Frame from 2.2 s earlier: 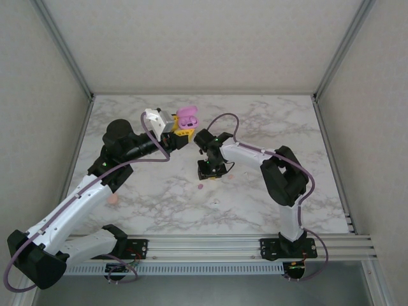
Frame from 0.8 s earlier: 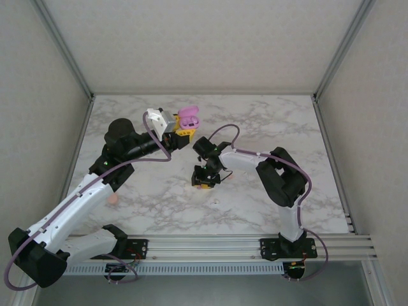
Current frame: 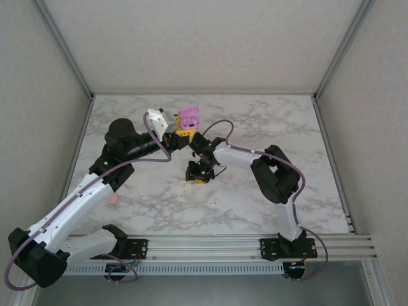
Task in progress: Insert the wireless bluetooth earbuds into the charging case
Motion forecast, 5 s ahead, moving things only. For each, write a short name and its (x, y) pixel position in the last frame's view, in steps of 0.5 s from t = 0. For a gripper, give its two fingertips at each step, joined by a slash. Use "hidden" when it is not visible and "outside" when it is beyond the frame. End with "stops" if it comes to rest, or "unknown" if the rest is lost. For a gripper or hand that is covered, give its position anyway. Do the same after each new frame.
purple charging case: (189, 118) (189, 119) (189, 119) (189, 119) (189, 119) (193, 119) (200, 120) (208, 124) (211, 126) stops
purple earbud: (193, 183) (191, 184) (190, 184) (190, 184) (200, 182) (217, 166) (229, 142) (224, 129) (217, 127) (210, 129) (208, 130)
robot's left gripper: (188, 121)/(193, 129) (188, 121)/(193, 129) (188, 121)/(193, 129) (188, 121)/(193, 129) (188, 121)/(193, 129) (192, 121)/(196, 129) (199, 124)/(204, 130) (208, 128)/(211, 135) (211, 129)/(215, 136) stops
robot's right gripper: (188, 182)/(195, 183) (186, 182)/(192, 183) (186, 182)/(191, 182) (186, 183)/(191, 182) (190, 184)/(194, 183) (214, 161)/(217, 162) (227, 137)/(230, 139) (223, 123)/(225, 125) (211, 124)/(213, 126) (207, 124)/(210, 126) (206, 124)/(209, 125)

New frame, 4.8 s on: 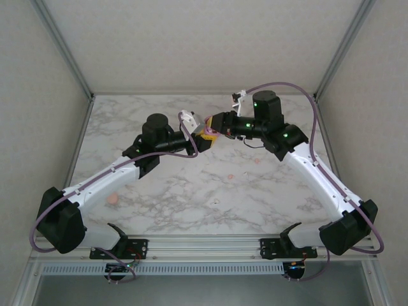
robot's right gripper: (207, 124)/(209, 125) (205, 124)/(209, 126) (206, 124)/(210, 126) (205, 124)/(209, 125) (204, 123)/(209, 124) (206, 122)/(212, 124) (210, 120)/(216, 121) (225, 105)/(233, 108) (209, 110)/(218, 114) (212, 121)/(218, 127) (209, 123)/(212, 130)

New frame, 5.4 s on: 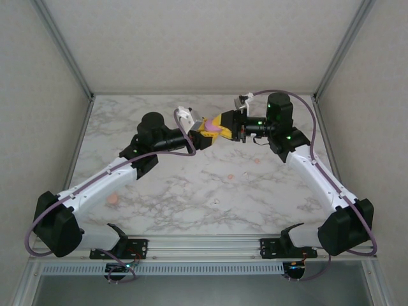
purple charging case: (212, 126) (216, 124) (219, 122) (216, 129) (212, 138) (213, 144) (217, 147) stops
robot's left gripper: (213, 125)/(217, 132) (212, 124)/(217, 135) (199, 122)/(210, 135) (160, 115)/(184, 127) (141, 124)/(166, 125) (139, 126)/(164, 126) (136, 125)/(160, 124) (116, 150)/(139, 147) (112, 154)/(133, 156) (112, 154)/(128, 157) (115, 157)/(128, 159)
robot's right gripper: (213, 124)/(214, 129) (215, 124)/(216, 128) (220, 120)/(221, 124) (216, 132)/(219, 136) (210, 136)/(213, 139) (212, 142)/(216, 145) (215, 144)/(224, 149) (221, 136)/(233, 140) (225, 141)/(238, 145) (227, 146)/(240, 150) (227, 147)/(241, 152)

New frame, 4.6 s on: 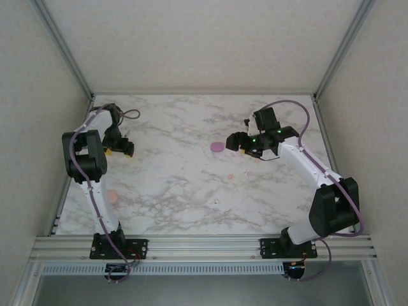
white charging case: (120, 157) (120, 157) (121, 157) (137, 156) (178, 163) (193, 170) (194, 178) (196, 177) stops
robot's left gripper: (112, 155)/(128, 157) (115, 157)/(128, 159) (117, 159)/(131, 160) (134, 156)/(145, 158) (175, 162)/(187, 163) (192, 169)/(204, 170) (192, 179)/(204, 178) (189, 179)/(207, 177) (140, 154)/(163, 146) (130, 159)/(153, 152) (133, 159)/(156, 153)
robot's right gripper: (227, 146)/(240, 151) (227, 147)/(241, 152) (228, 148)/(241, 153) (227, 150)/(241, 155) (230, 155)/(242, 161) (228, 153)/(238, 159) (230, 154)/(239, 161) (231, 155)/(242, 160) (205, 171)/(214, 162) (200, 185)/(204, 172) (197, 182)/(199, 172)

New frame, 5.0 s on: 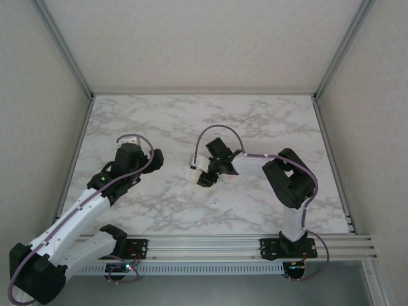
white charging case: (197, 175) (199, 170) (203, 144) (207, 140) (208, 139) (207, 138) (207, 138) (206, 139) (205, 139) (199, 140) (200, 137)
robot's left gripper: (133, 159)/(156, 153) (138, 157)/(160, 151) (165, 134)/(180, 135) (198, 139)/(206, 144) (205, 143)/(210, 147) (208, 145)/(212, 147) (208, 142)/(211, 143) (207, 145)/(210, 146) (207, 145)/(209, 146) (198, 140)/(200, 144) (198, 135)/(201, 139)
robot's right gripper: (197, 182)/(199, 172) (198, 182)/(200, 173) (206, 151)/(209, 140) (207, 148)/(211, 138) (206, 149)/(211, 138) (206, 148)/(210, 137) (206, 148)/(211, 137) (206, 149)/(210, 138) (206, 149)/(209, 138) (220, 135)/(231, 121) (214, 132)/(220, 127)

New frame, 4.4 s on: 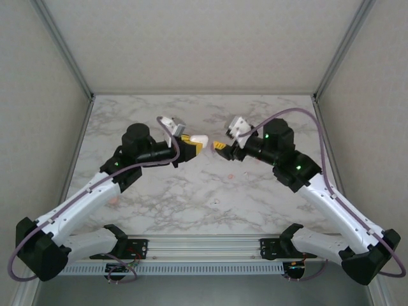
robot's left gripper: (199, 141)/(201, 144) (198, 136)/(200, 140) (202, 134)/(204, 138) (202, 133)/(205, 137) (203, 134)/(205, 138) (203, 136)/(205, 140) (197, 136)/(199, 140) (197, 138)/(199, 142) stops
robot's right gripper: (214, 142)/(224, 125) (215, 132)/(222, 125) (209, 134)/(215, 130) (207, 137)/(213, 132) (206, 133)/(213, 129) (206, 128)/(214, 124) (251, 124)/(261, 126) (243, 170)/(251, 172) (241, 172)/(249, 171) (240, 174)/(248, 173) (240, 175)/(247, 174)

